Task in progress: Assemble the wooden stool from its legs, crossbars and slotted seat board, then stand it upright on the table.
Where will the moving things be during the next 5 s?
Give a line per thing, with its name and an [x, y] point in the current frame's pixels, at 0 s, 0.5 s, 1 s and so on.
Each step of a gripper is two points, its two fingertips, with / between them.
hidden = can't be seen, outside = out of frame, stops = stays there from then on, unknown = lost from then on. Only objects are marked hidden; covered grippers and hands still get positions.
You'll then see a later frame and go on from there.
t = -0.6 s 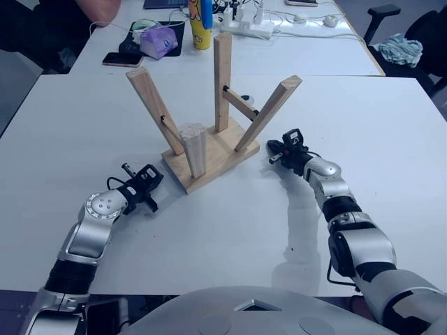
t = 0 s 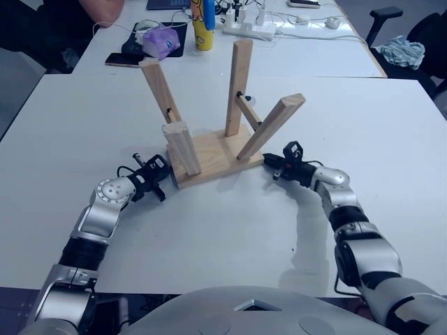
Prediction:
wooden stool: [214, 131] [218, 137] [223, 142] [227, 147] [225, 141] [223, 134] [221, 130] [227, 155] stops
left gripper: [168, 163]/[171, 166] [171, 172]/[173, 174] [173, 180]/[175, 183] [175, 188]/[177, 191] [171, 180]/[173, 183] [167, 172]/[169, 175] [163, 166]/[166, 168] [163, 182]/[166, 185] [130, 177]/[140, 183] [144, 179]/[154, 190] [157, 181]/[167, 196]
right gripper: [263, 157]/[263, 154] [266, 170]/[266, 167] [269, 183]/[269, 179] [272, 195]/[272, 192] [276, 185]/[277, 182] [280, 175]/[282, 171] [286, 167]/[287, 163] [291, 184]/[293, 180] [309, 197]/[315, 191] [295, 198]/[306, 187] [280, 199]/[297, 183]

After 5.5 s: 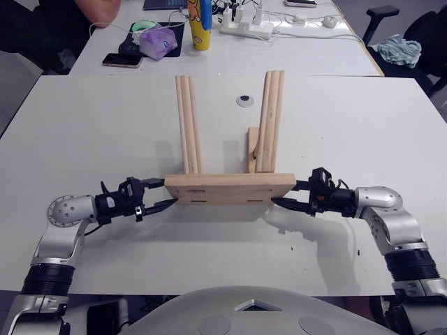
wooden stool: [228, 155] [233, 152] [241, 147] [237, 132] [229, 115] [229, 112] [229, 112] [228, 112] [234, 84] [232, 75] [230, 68]
left gripper: [168, 181]/[178, 199] [171, 180]/[179, 193] [166, 165]/[172, 176] [154, 141]/[157, 140] [145, 100]/[148, 91] [114, 107]/[118, 106] [171, 216]/[180, 237] [195, 185]/[198, 191] [191, 145]/[193, 147] [180, 113]/[182, 114] [160, 81]/[163, 81]
right gripper: [271, 199]/[288, 184] [279, 196]/[292, 184] [302, 178]/[312, 169] [309, 140]/[314, 148] [296, 96]/[295, 117] [327, 102]/[317, 115] [281, 226]/[284, 218] [249, 178]/[252, 175] [251, 142]/[255, 140] [257, 129]/[260, 127] [270, 118]/[273, 117]

